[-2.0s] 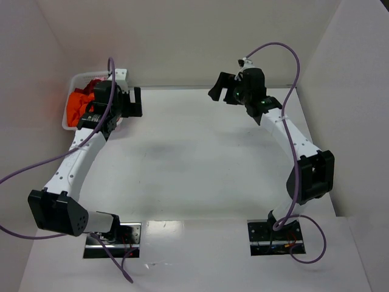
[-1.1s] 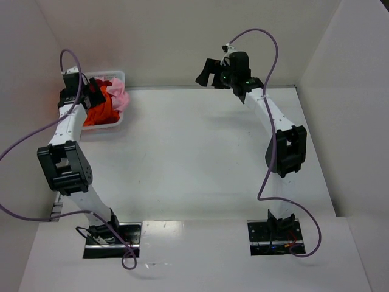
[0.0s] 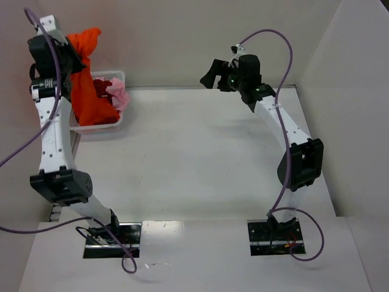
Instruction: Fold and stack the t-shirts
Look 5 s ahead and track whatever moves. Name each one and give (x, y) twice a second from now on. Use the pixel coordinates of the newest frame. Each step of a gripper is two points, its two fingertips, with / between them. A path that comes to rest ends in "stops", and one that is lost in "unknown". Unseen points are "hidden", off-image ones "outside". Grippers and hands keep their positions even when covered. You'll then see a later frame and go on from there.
orange t-shirt: (90, 86) (124, 103) (124, 97) (123, 90) (117, 102) (113, 98) (112, 93) (111, 92) (111, 91) (153, 90) (163, 110)
robot's left gripper: (81, 56)/(81, 56) (92, 62)/(92, 62) (115, 75)/(115, 75) (105, 60)/(105, 60) (92, 55)/(92, 55) (92, 54)/(92, 54) (91, 48)/(91, 48) (94, 49)/(94, 49) (83, 51)/(83, 51) (88, 80)/(88, 80) (103, 89)/(103, 89)
robot's right gripper: (201, 81)/(217, 83) (217, 85)/(234, 83) (225, 95)/(241, 88) (175, 126)/(189, 116) (154, 123)/(170, 112) (137, 134)/(150, 120) (135, 132)/(150, 119) (141, 122)/(145, 118) (144, 105)/(144, 105) (214, 53)/(214, 53) (231, 72)/(231, 72)

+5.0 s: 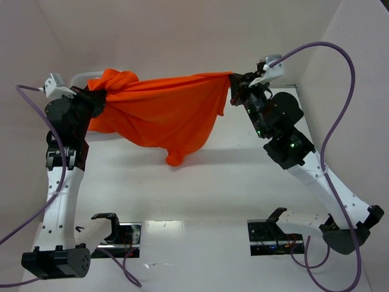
orange t-shirt: (163, 111) (205, 141) (222, 156) (224, 159) (223, 160) (222, 160) (222, 160) (222, 160) (216, 150) (199, 117) (190, 102)
robot's left gripper: (103, 90)/(103, 90) (116, 110)/(126, 99) (146, 121)/(161, 120) (187, 125)/(201, 131) (198, 133)/(209, 137) (205, 133)/(215, 137) (204, 136)/(214, 140) (209, 139)/(209, 139) (200, 108)/(200, 108) (149, 68)/(149, 68) (109, 66)/(109, 66)
robot's right gripper: (231, 72)/(231, 72) (255, 91)/(255, 91) (241, 109)/(241, 109) (242, 115)/(242, 115) (247, 118)/(247, 118) (249, 118)/(249, 118) (250, 118)/(250, 118) (250, 118)/(250, 118) (252, 117)/(252, 117) (261, 84)/(261, 84) (270, 57)/(270, 57)

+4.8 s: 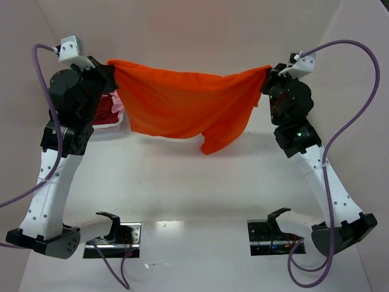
orange t-shirt: (190, 102) (190, 102) (196, 111) (194, 135) (192, 156) (194, 151) (194, 150) (194, 150) (194, 150) (194, 149) (189, 95)
robot's left gripper: (112, 65)/(112, 65) (103, 66)/(103, 66) (101, 72)/(101, 72) (136, 110)/(136, 110) (145, 109)/(145, 109) (144, 108)/(144, 108) (141, 108)/(141, 108) (140, 108)/(140, 108) (139, 109)/(139, 109) (140, 110)/(140, 110) (125, 60)/(125, 60)
robot's right gripper: (269, 67)/(269, 67) (277, 44)/(277, 44) (293, 64)/(293, 64) (244, 121)/(244, 121) (239, 120)/(239, 120) (230, 98)/(232, 98) (239, 117)/(254, 124) (235, 119)/(248, 127) (233, 110)/(242, 115) (235, 112)/(235, 112) (248, 52)/(248, 52)

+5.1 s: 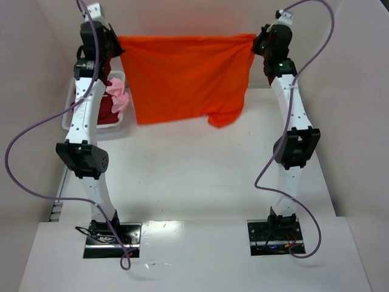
orange t-shirt: (187, 78) (204, 95) (205, 144) (203, 158) stops
robot's left gripper: (119, 43)/(119, 43) (133, 97)/(133, 97) (143, 137)/(143, 137) (125, 142)/(146, 138) (141, 122)/(159, 119) (142, 116)/(159, 112) (146, 124)/(160, 120) (148, 126)/(159, 123) (150, 124)/(156, 123) (152, 124)/(152, 124) (150, 120)/(150, 120)
robot's right gripper: (255, 40)/(255, 40) (272, 90)/(272, 90) (254, 138)/(266, 145) (247, 127)/(263, 137) (243, 112)/(259, 123) (242, 117)/(258, 126) (244, 117)/(260, 127) (245, 118)/(260, 127) (246, 119)/(262, 128) (247, 121)/(262, 131) (248, 129)/(262, 139)

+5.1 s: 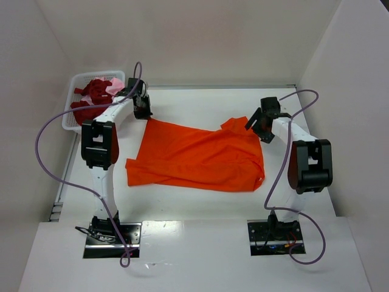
orange t-shirt: (201, 156) (199, 155) (199, 155) (199, 139) (198, 115) (198, 91) (198, 70) (199, 74) (200, 75) (203, 85) (206, 85)
robot's left gripper: (150, 119)/(150, 119) (149, 118)/(149, 118) (149, 118)/(149, 118) (148, 119)/(148, 119) (148, 110)/(148, 110) (133, 67)/(133, 67) (102, 23)/(102, 23) (99, 29)/(99, 29) (82, 15)/(82, 15) (91, 28)/(91, 28) (95, 49)/(95, 49)
robot's right gripper: (249, 130)/(262, 139) (248, 131)/(261, 140) (250, 133)/(261, 139) (254, 135)/(254, 135) (257, 108)/(257, 108) (268, 65)/(268, 65) (292, 26)/(292, 26) (302, 18)/(302, 18) (315, 31)/(315, 31) (313, 39)/(313, 39) (318, 54)/(318, 54)

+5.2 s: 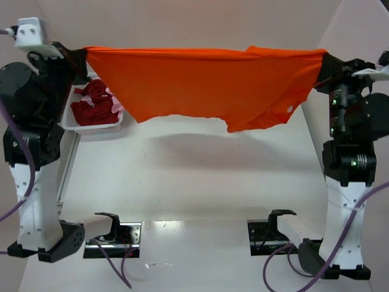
orange t-shirt: (207, 85) (202, 102) (204, 103) (205, 88) (208, 83) (208, 119) (207, 144) (208, 141) stops
robot's left gripper: (83, 48)/(83, 48) (78, 47)/(78, 47) (93, 46)/(93, 46) (120, 45)/(120, 45) (95, 49)/(95, 49) (85, 54)/(85, 54) (139, 97)/(139, 97) (151, 98)/(151, 98) (151, 85)/(151, 85) (151, 89)/(151, 89) (146, 108)/(146, 108)
robot's right gripper: (328, 53)/(328, 53) (325, 47)/(325, 47) (315, 49)/(315, 49) (293, 52)/(293, 52) (322, 52)/(322, 52) (337, 62)/(337, 62) (280, 101)/(280, 101) (263, 101)/(263, 101) (259, 93)/(259, 93) (256, 102)/(256, 102) (258, 103)/(258, 103)

